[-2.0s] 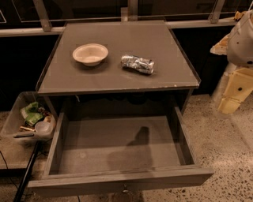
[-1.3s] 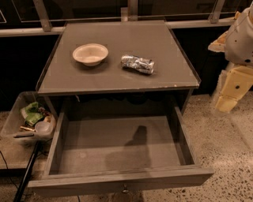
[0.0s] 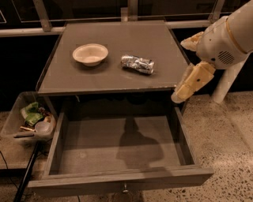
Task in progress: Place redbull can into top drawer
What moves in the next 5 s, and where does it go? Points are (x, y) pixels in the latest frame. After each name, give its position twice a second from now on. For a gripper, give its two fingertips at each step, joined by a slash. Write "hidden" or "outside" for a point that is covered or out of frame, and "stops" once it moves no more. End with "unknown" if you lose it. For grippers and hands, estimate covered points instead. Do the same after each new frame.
robot gripper: (175, 99)/(182, 44) (173, 97)/(181, 41) (169, 93)/(177, 38) (158, 87)/(167, 34) (149, 81)/(160, 32) (147, 80)/(156, 34) (145, 80)/(153, 37) (140, 78)/(147, 39) (134, 75)/(143, 39) (135, 77)/(144, 44) (136, 79)/(145, 49)

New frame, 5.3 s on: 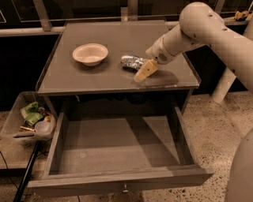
silver redbull can: (138, 64) (137, 65) (137, 65) (136, 66) (139, 69) (146, 74) (148, 83) (147, 95) (147, 106) (145, 111) (140, 118)
robot gripper: (136, 80)/(146, 52) (137, 75)/(141, 59) (137, 74)/(141, 60) (137, 73)/(140, 61) (141, 77)/(144, 64) (149, 83)/(152, 68) (151, 94)/(155, 78) (151, 106)/(155, 89) (150, 118)/(155, 101) (148, 122)/(153, 106) (143, 127)/(148, 112)

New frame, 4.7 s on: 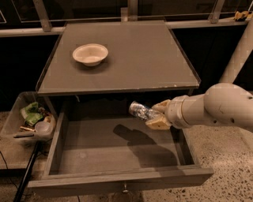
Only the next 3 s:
silver redbull can: (145, 113) (138, 121) (133, 128) (130, 132) (129, 135) (128, 138) (128, 138)
robot gripper: (147, 124)/(153, 107) (140, 131)/(145, 115) (135, 137)/(140, 122) (132, 141)/(138, 126) (130, 144)/(137, 130) (129, 146)/(136, 132) (129, 146)/(136, 132)

